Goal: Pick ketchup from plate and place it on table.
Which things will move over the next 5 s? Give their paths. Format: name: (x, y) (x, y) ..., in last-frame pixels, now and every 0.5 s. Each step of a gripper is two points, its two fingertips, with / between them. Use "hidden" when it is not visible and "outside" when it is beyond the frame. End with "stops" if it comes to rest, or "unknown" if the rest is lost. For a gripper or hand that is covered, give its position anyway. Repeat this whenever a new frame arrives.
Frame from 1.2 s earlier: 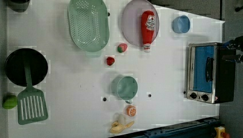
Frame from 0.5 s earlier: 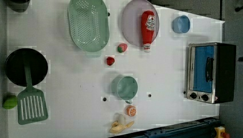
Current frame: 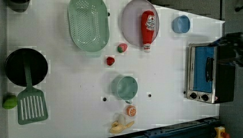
red ketchup bottle: (148, 29) (148, 29) (148, 29) (148, 29) (148, 29) (150, 27) (162, 24) (179, 30) (183, 48) (186, 66) (171, 70)
black two-finger gripper: (211, 44)/(216, 62) (184, 38)/(192, 50) (158, 32)/(169, 39) (145, 33)/(157, 37) (139, 35)/(151, 37) (142, 33)/(151, 34) (154, 30)/(163, 31) (169, 35)/(179, 37) (174, 52)/(184, 54) (178, 69)/(187, 71) (166, 73)/(176, 76)

